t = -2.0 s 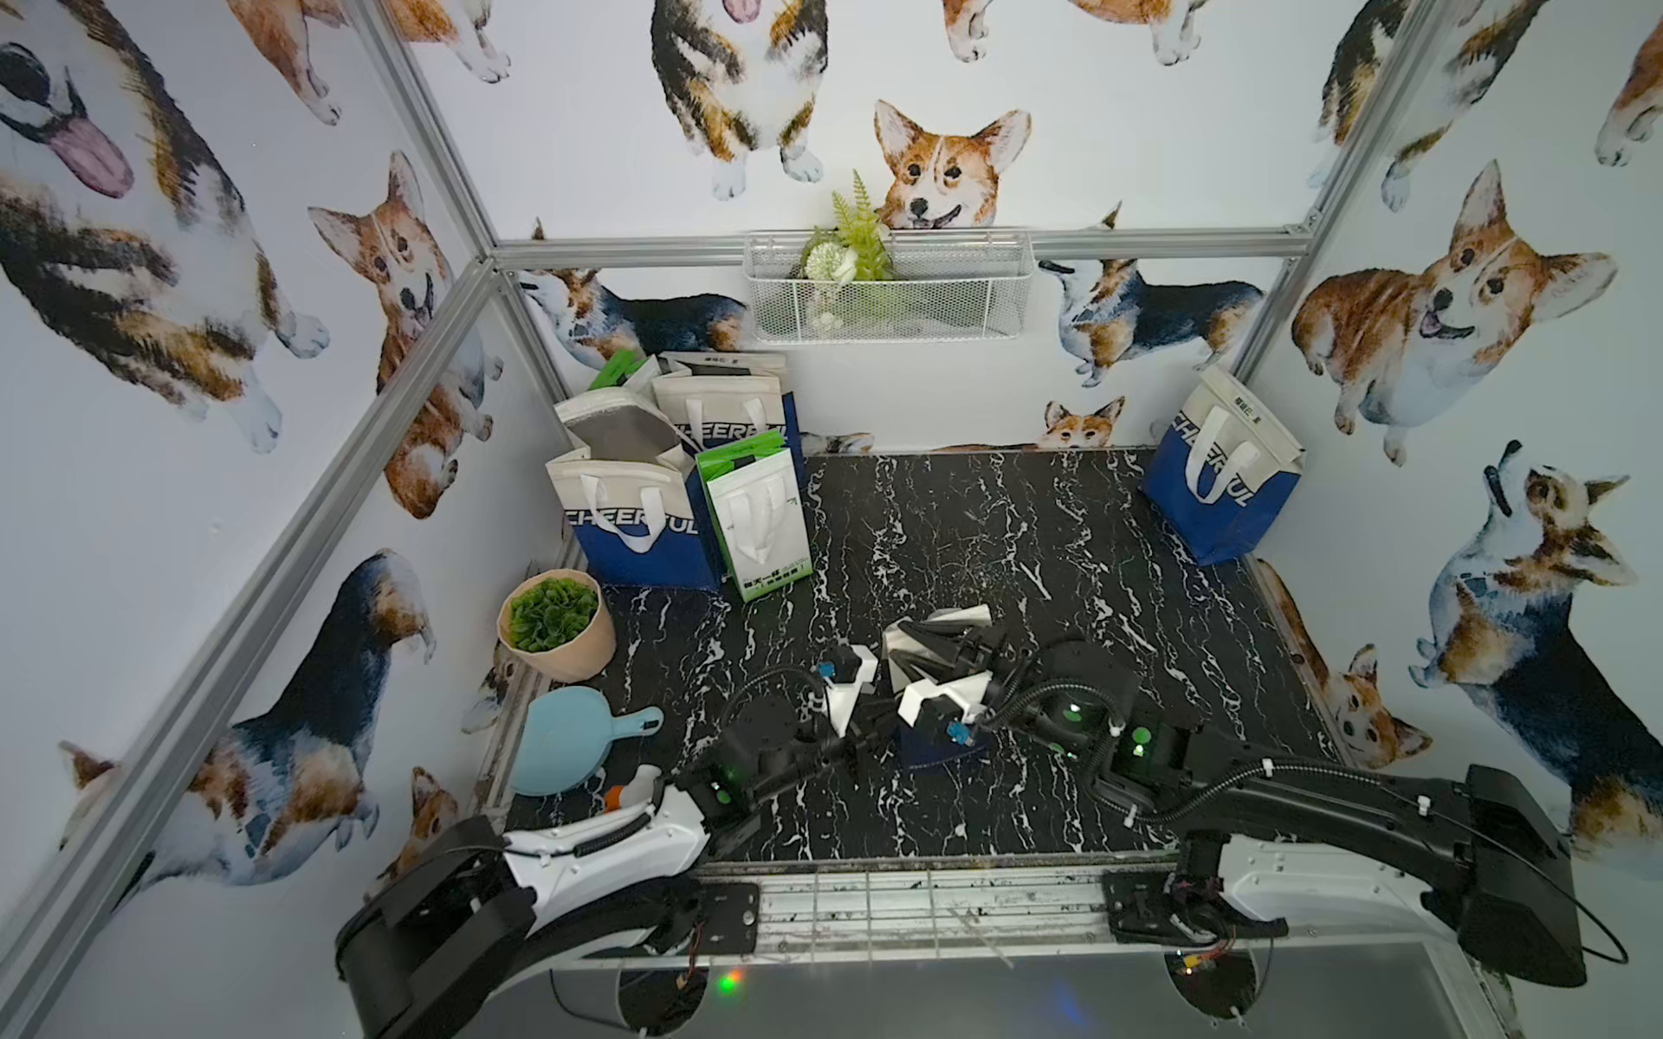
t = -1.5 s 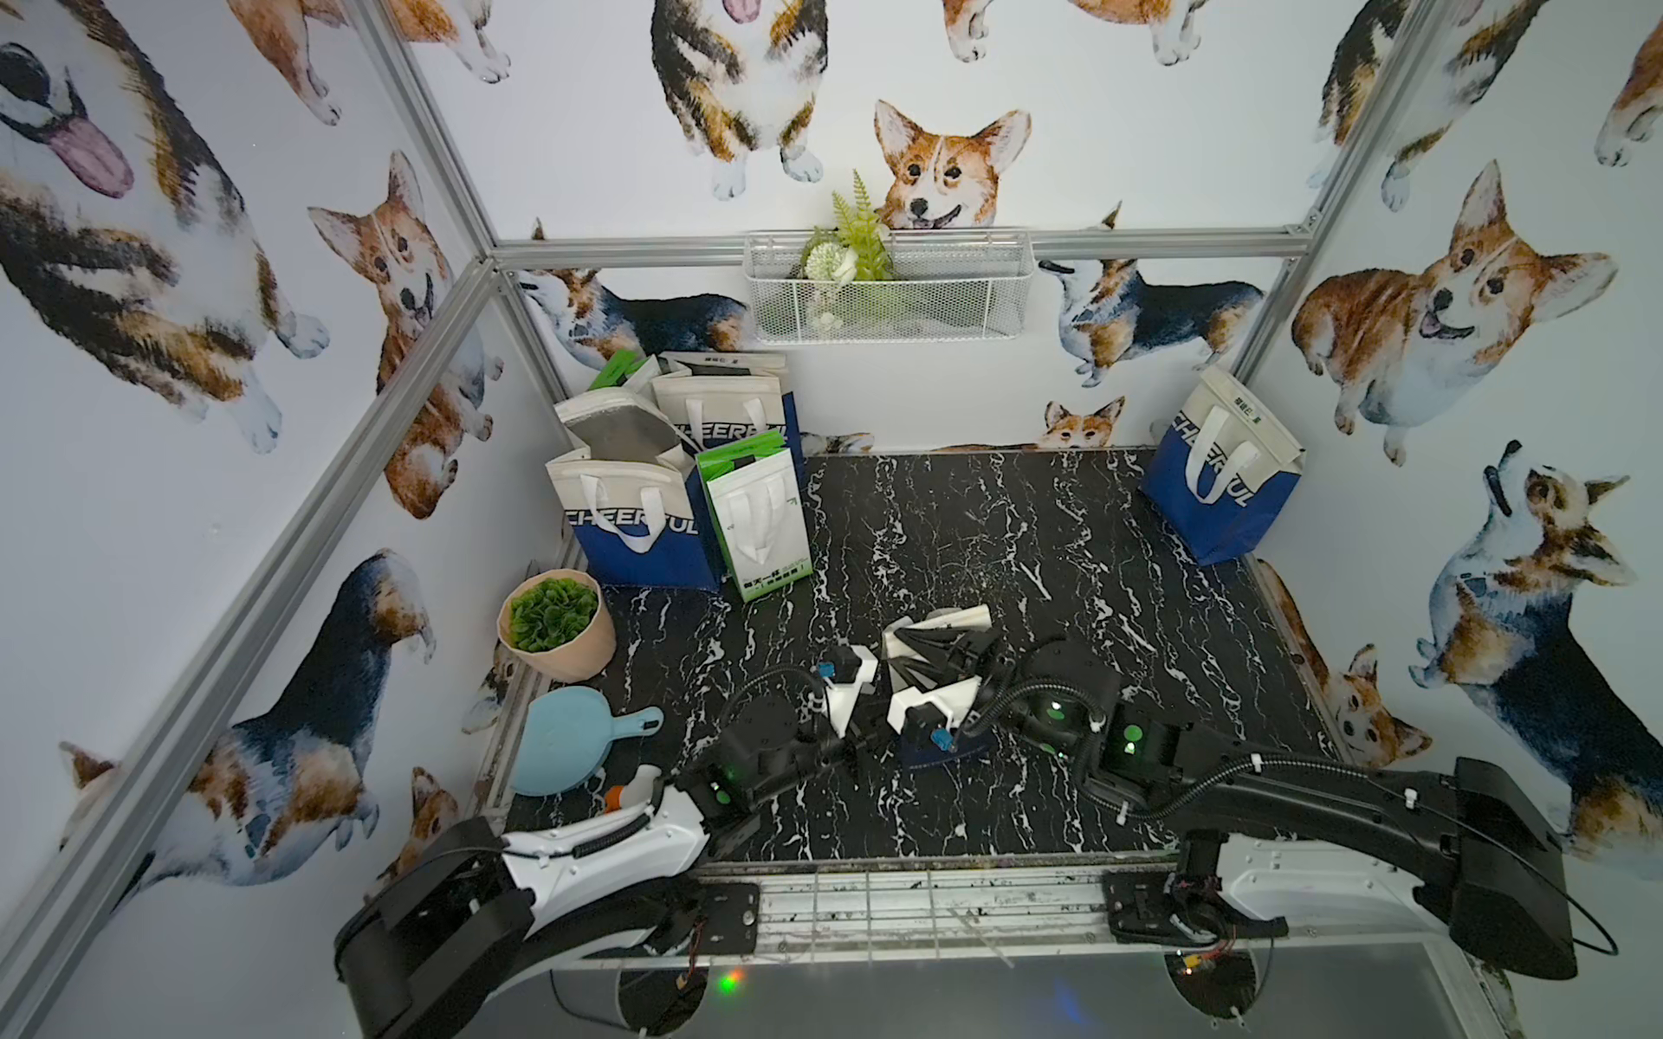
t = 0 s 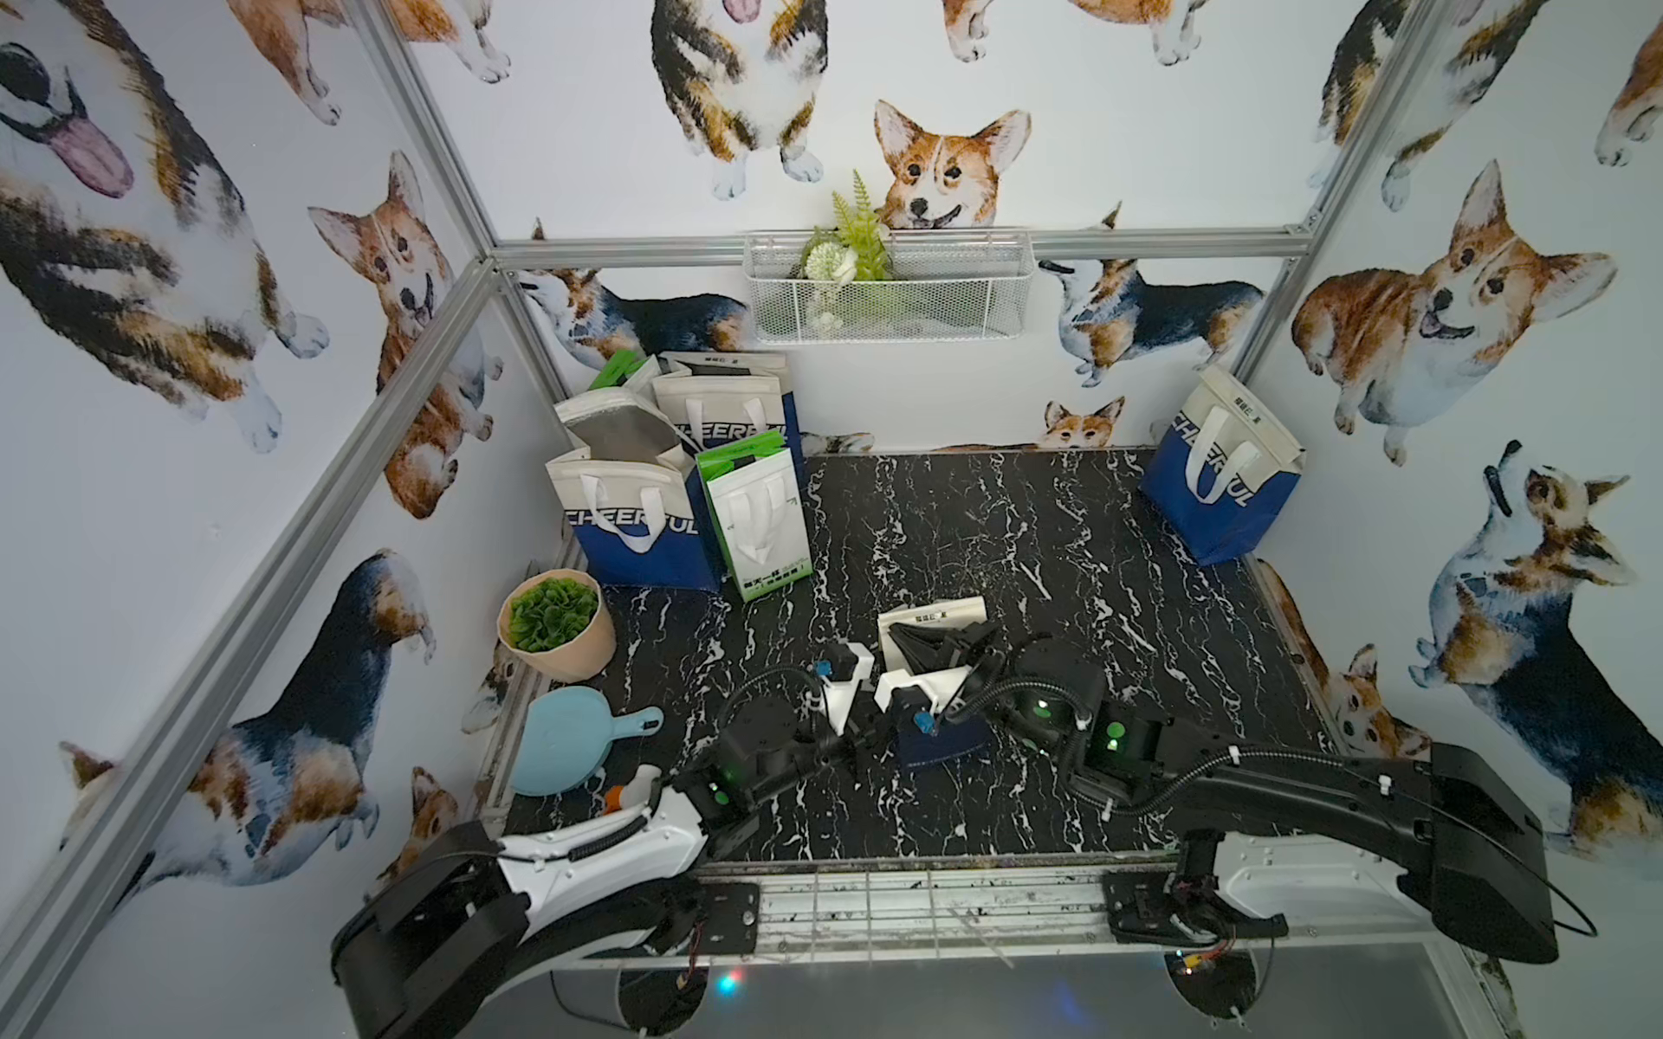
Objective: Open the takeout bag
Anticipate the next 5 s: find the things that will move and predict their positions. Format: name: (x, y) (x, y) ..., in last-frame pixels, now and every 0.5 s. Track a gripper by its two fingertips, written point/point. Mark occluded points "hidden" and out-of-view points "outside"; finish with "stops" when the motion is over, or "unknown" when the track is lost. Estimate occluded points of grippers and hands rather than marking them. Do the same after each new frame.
right gripper: (891, 626)/(904, 660) (894, 623)/(907, 657) (897, 623)/(907, 655) (897, 610)/(907, 642) (897, 603)/(907, 634) (899, 600)/(909, 631) (900, 603)/(914, 630) (907, 605)/(922, 629) (935, 603)/(946, 629) (961, 610)/(974, 634) (972, 623)/(985, 649)

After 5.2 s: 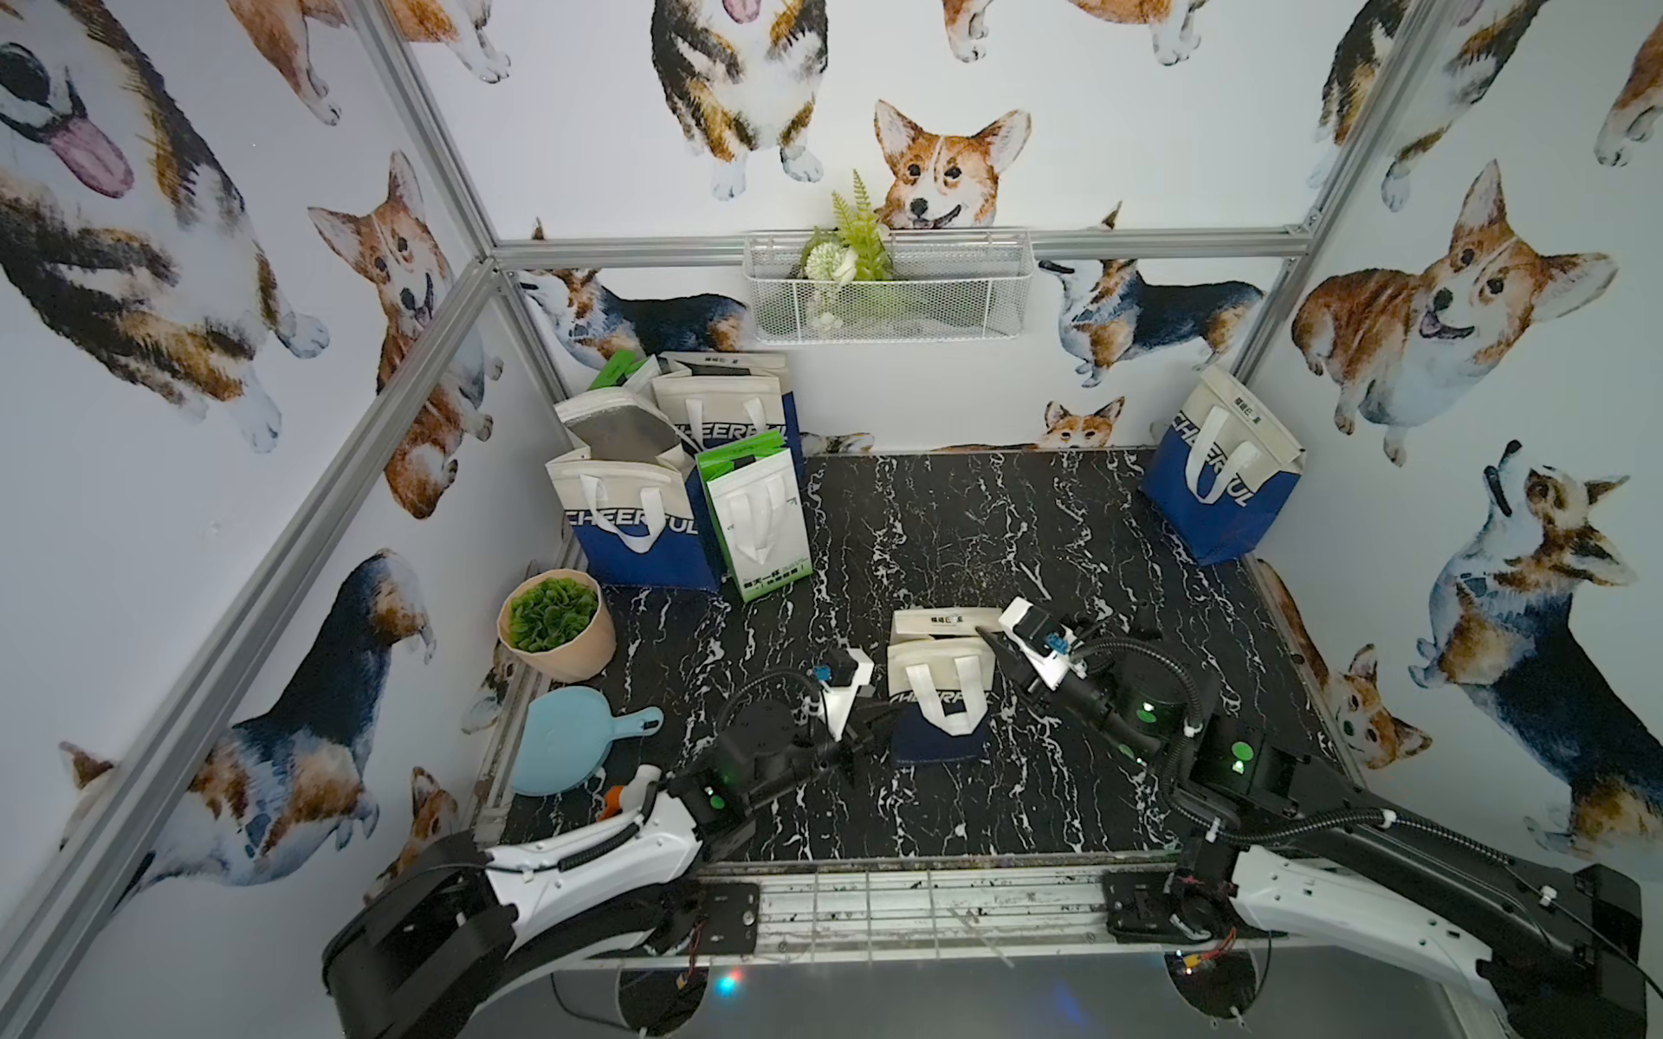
narrow navy and white takeout bag: (941, 683) (941, 683) (941, 683) (939, 684) (937, 685) (926, 678) (881, 609) (862, 542) (870, 526) (877, 518) (856, 510)
left gripper: (902, 701)/(904, 709) (902, 701)/(904, 709) (902, 701)/(904, 709) (902, 701)/(904, 709) (902, 701)/(904, 709) (890, 701)/(904, 719) (826, 705)/(850, 735) (817, 707)/(843, 742) (821, 707)/(847, 743) stops
right gripper: (977, 629)/(990, 655) (975, 659)/(984, 688) (980, 678)/(986, 693) (977, 686)/(982, 696) (970, 686)/(975, 696) (959, 682)/(964, 692) (923, 597)/(928, 608) (896, 541)/(901, 552) (900, 535)/(905, 545) (908, 533)/(913, 543) (883, 525)/(888, 536)

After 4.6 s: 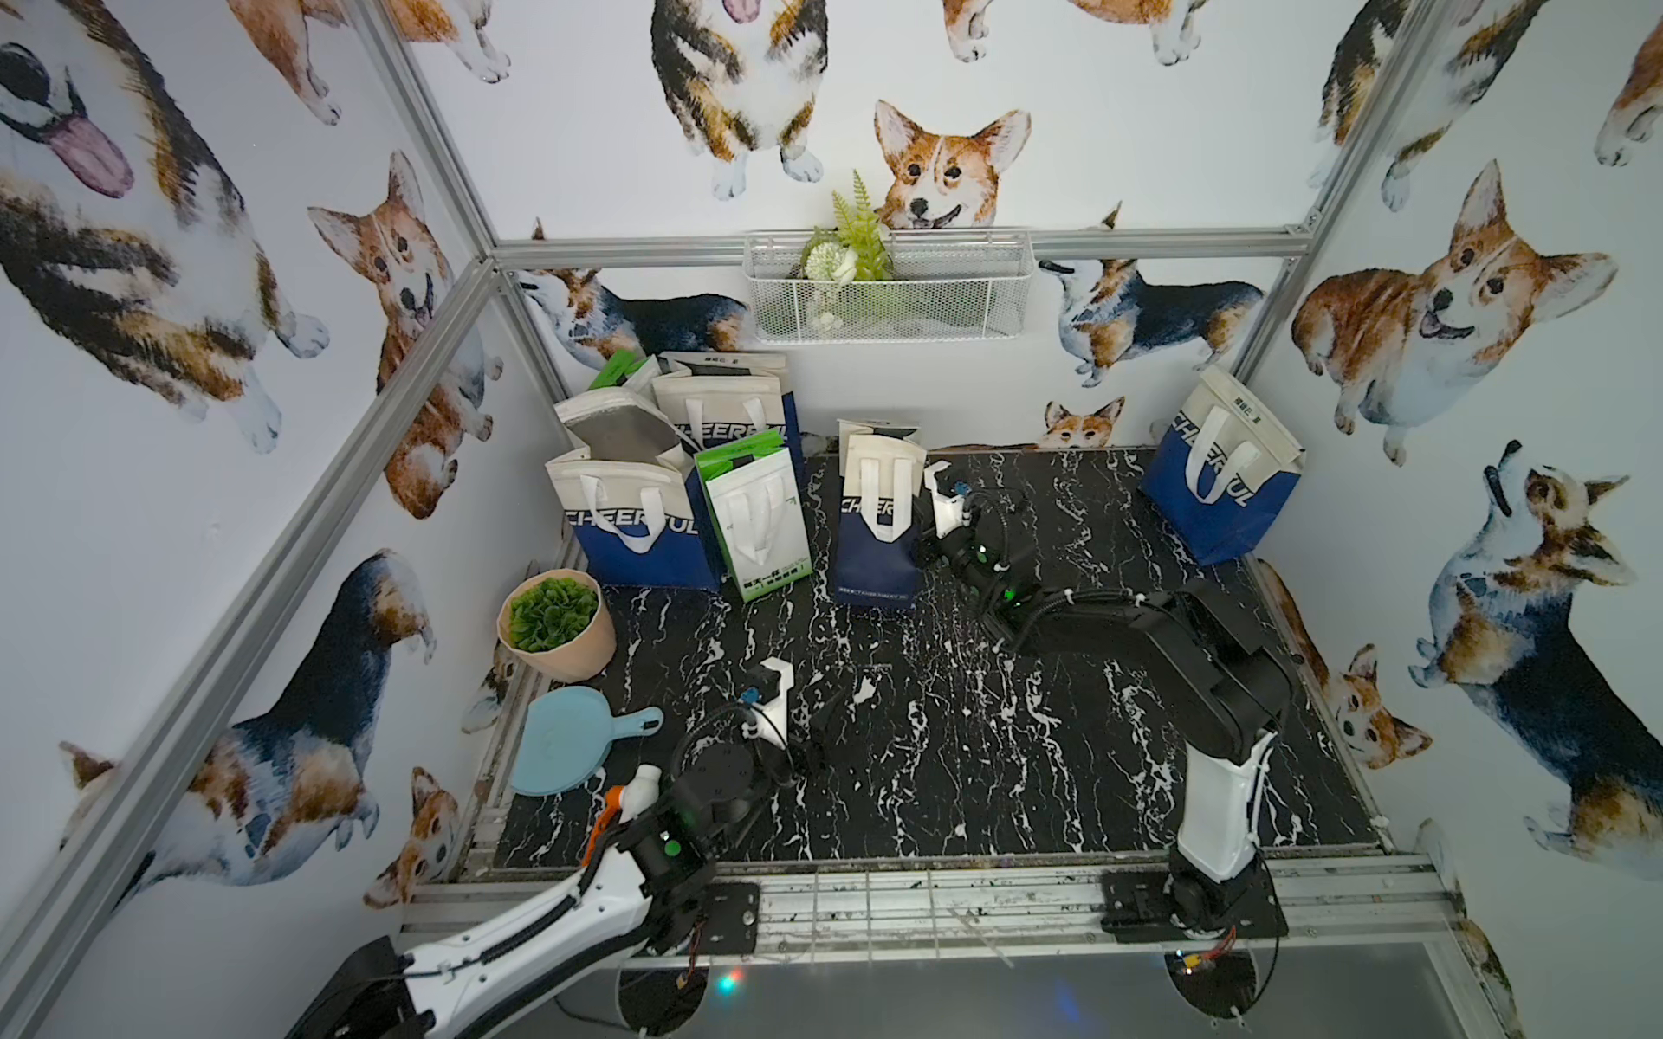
narrow navy and white takeout bag: (878, 517) (850, 508) stops
right gripper: (909, 532)/(915, 543) (876, 524)/(881, 534) (858, 522)/(864, 540) (859, 530)/(867, 557) (870, 545)/(878, 574) (880, 558)/(887, 590) (883, 561)/(890, 592) (883, 559)/(891, 590) (905, 551)/(913, 582) (1118, 526)/(1113, 562) (1229, 519)/(1213, 551)

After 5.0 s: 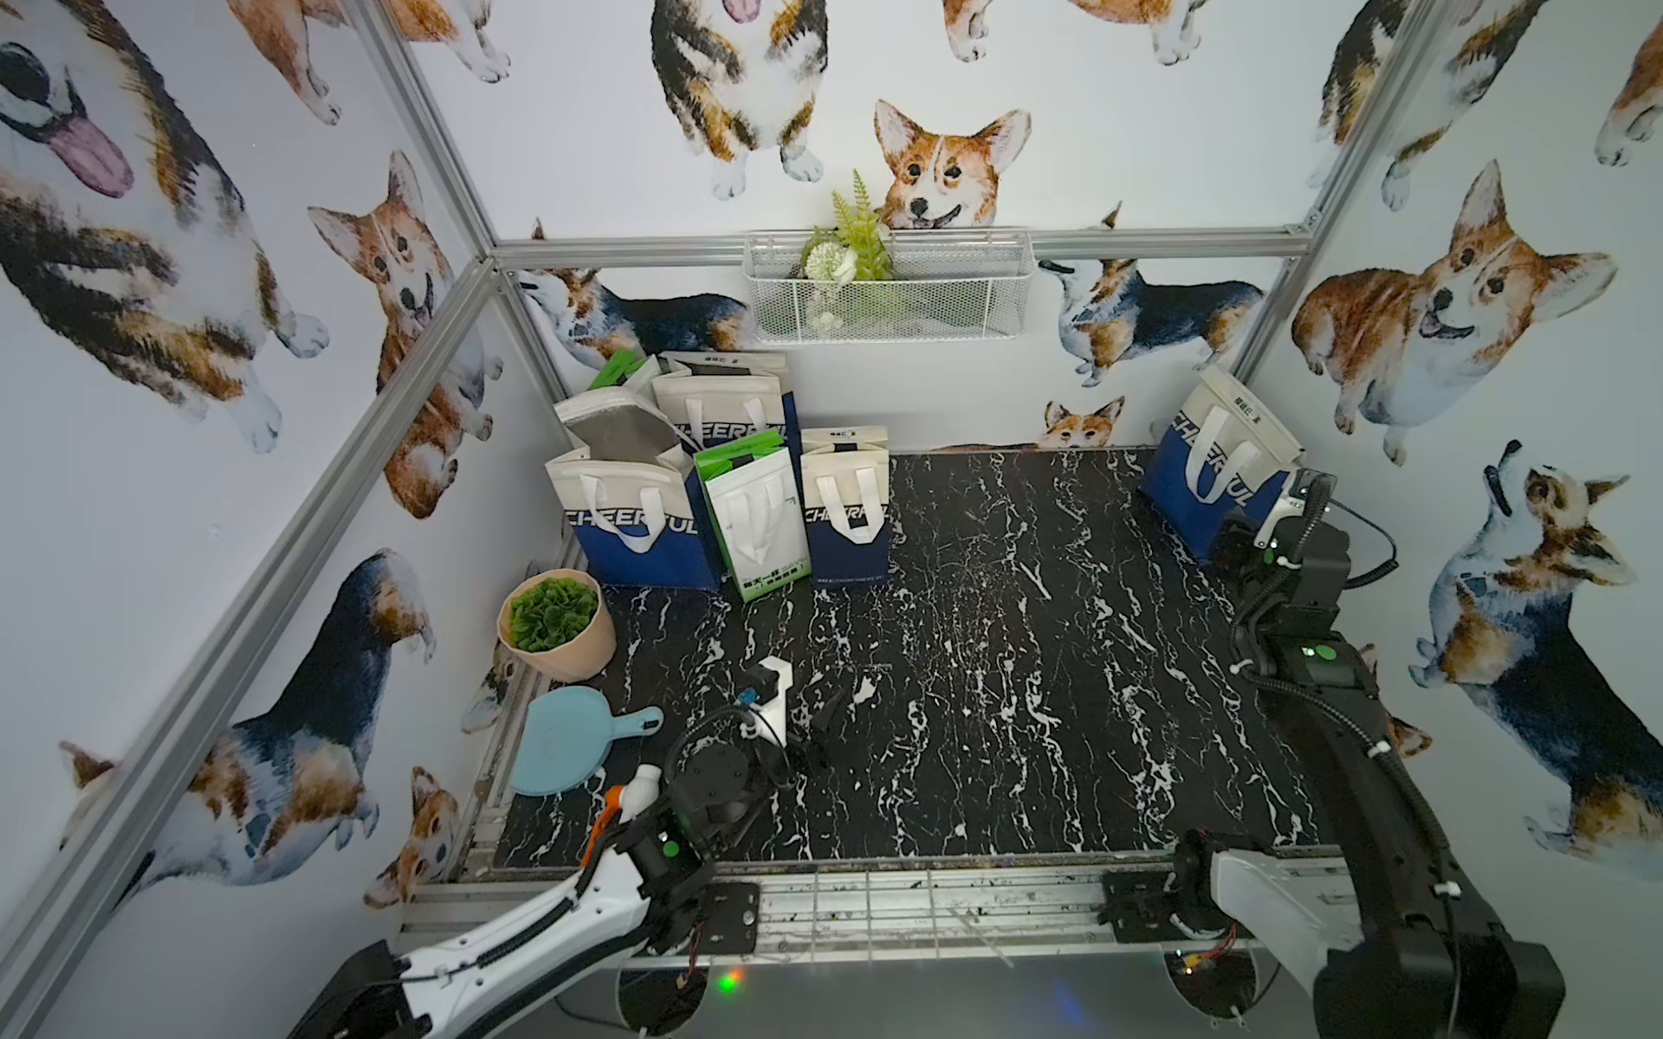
wide blue and white takeout bag: (1221, 468) (1217, 467) (1213, 466) (1178, 490) (1094, 551) (1011, 612) (956, 654) (944, 665) (934, 675) (946, 672) (948, 670)
left gripper: (826, 699)/(852, 735) (829, 700)/(855, 736) (832, 701)/(858, 737) (837, 704)/(863, 740) (845, 710)/(870, 745) (853, 716)/(877, 750) (862, 717)/(887, 750) (875, 710)/(903, 742) (888, 704)/(918, 736) stops
right gripper: (1229, 519)/(1213, 551) (1230, 497)/(1218, 523) (1231, 474)/(1223, 495) (1201, 483)/(1196, 500) (1124, 540)/(1121, 554) (1047, 597)/(1046, 609) (998, 638)/(998, 648) (993, 655)/(993, 663) (990, 668)/(990, 676) (1011, 651)/(1011, 659) (1011, 650)/(1011, 658)

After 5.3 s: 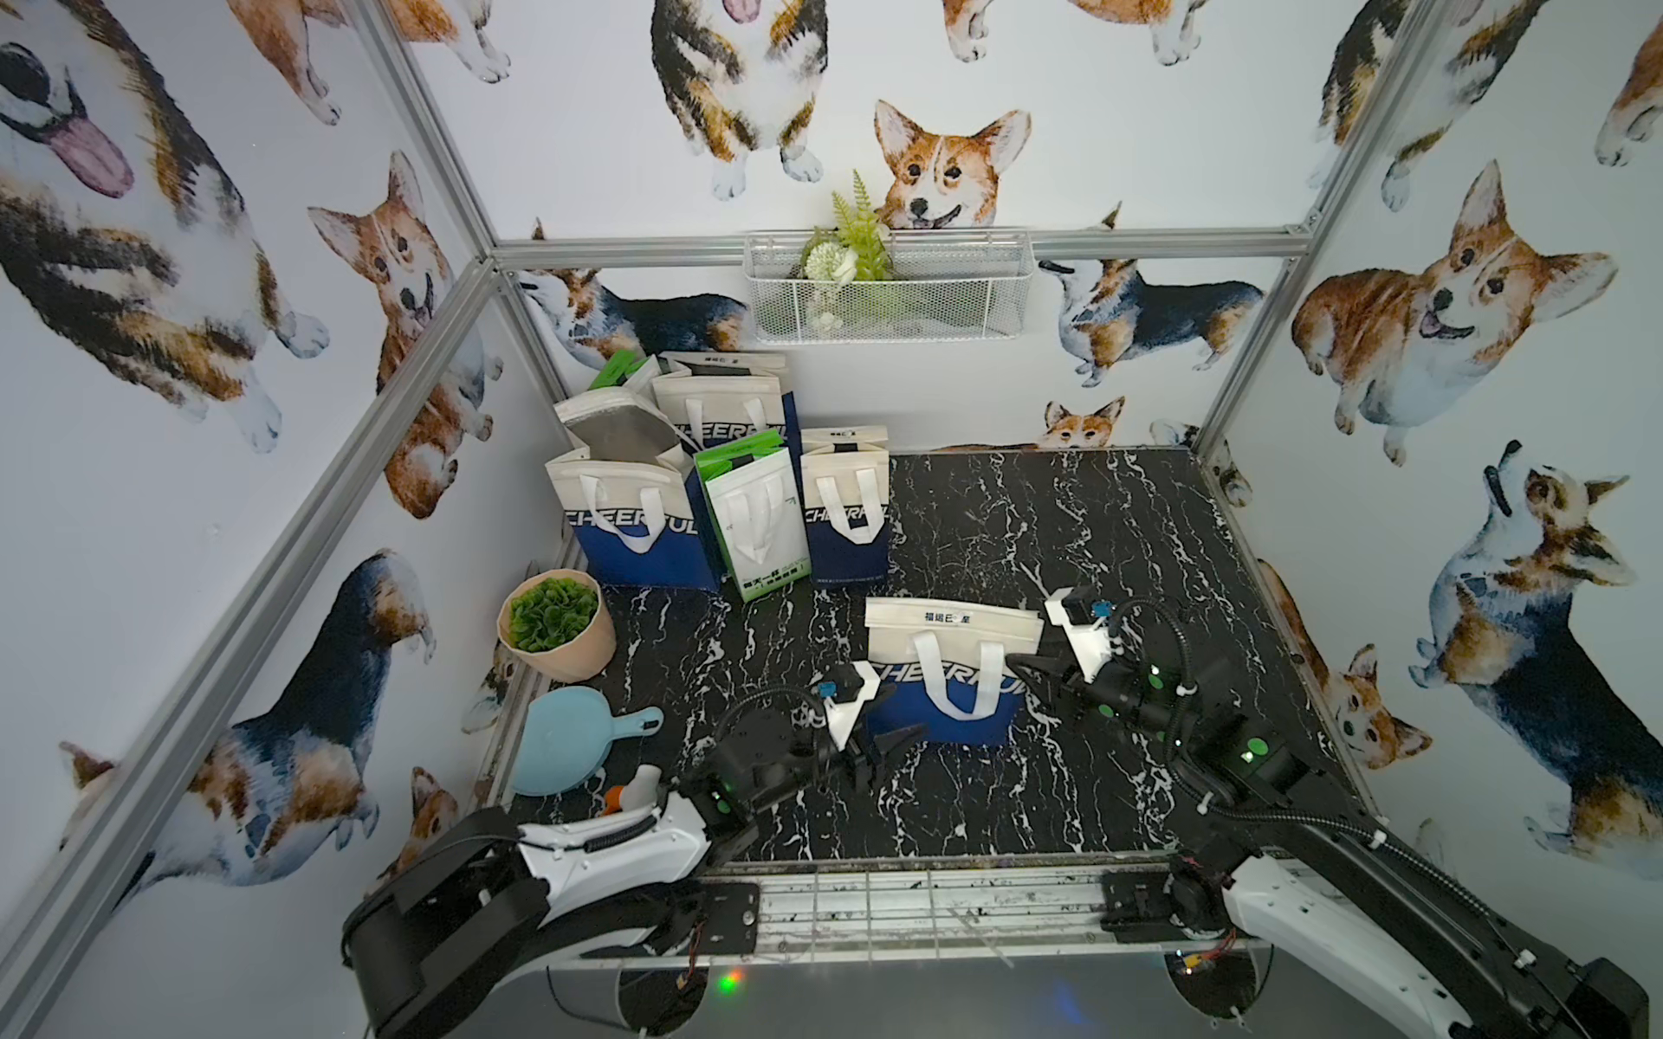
wide blue and white takeout bag: (948, 670) (945, 664) (943, 662) (943, 662) (943, 662) (954, 673) (966, 691) (969, 697) (969, 694) stops
left gripper: (897, 699)/(925, 732) (901, 682)/(929, 709) (904, 687)/(930, 711) (872, 687)/(906, 711) (873, 664)/(902, 683) (903, 664)/(915, 677) (915, 680)/(918, 687) stops
right gripper: (1006, 655)/(1006, 662) (998, 659)/(998, 667) (1000, 657)/(1000, 665) (1000, 658)/(1000, 666) (998, 660)/(998, 668) (1004, 661)/(1002, 672) (1016, 655)/(1015, 666) (1014, 651)/(1017, 664) (1003, 654)/(1010, 671) (1063, 632)/(1089, 675) (1025, 621)/(1047, 612)

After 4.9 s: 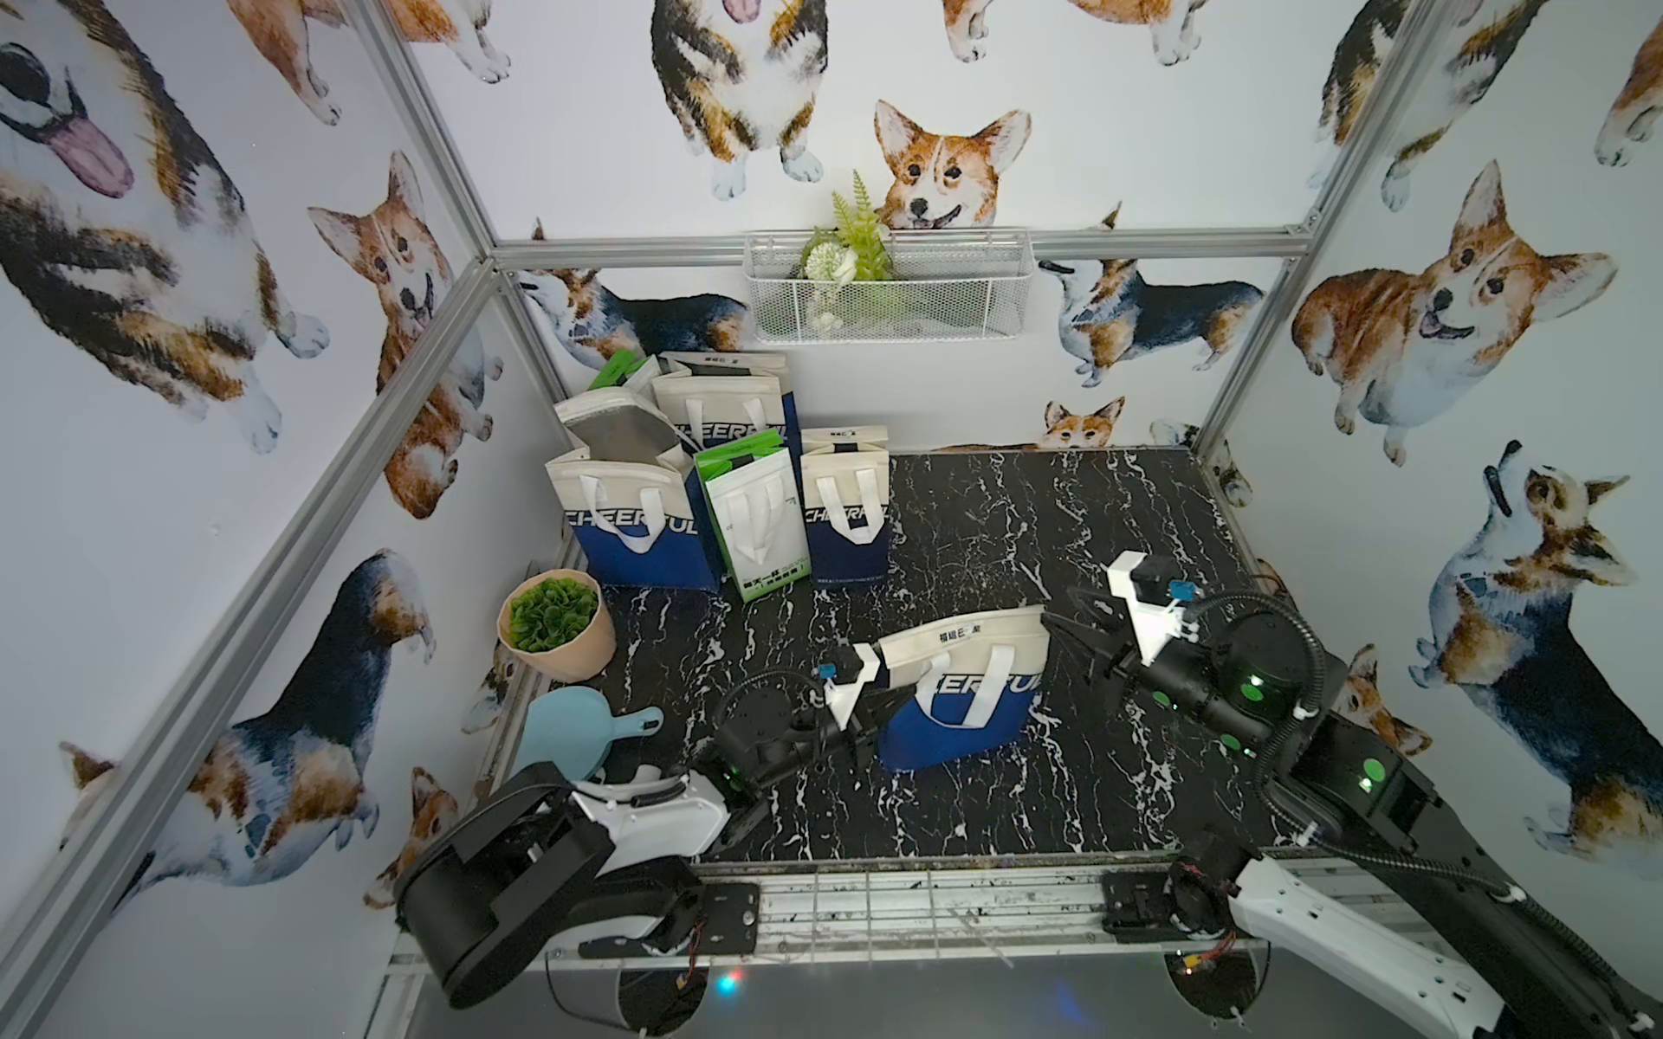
right gripper: (1042, 616)/(1068, 600) (956, 644)/(961, 660) (935, 634)/(944, 647) (915, 611)/(928, 627) (920, 604)/(933, 619) (936, 595)/(947, 612) (951, 587)/(961, 605) (950, 591)/(960, 609) (961, 603)/(972, 618) (963, 603)/(973, 618) (977, 603)/(985, 618)

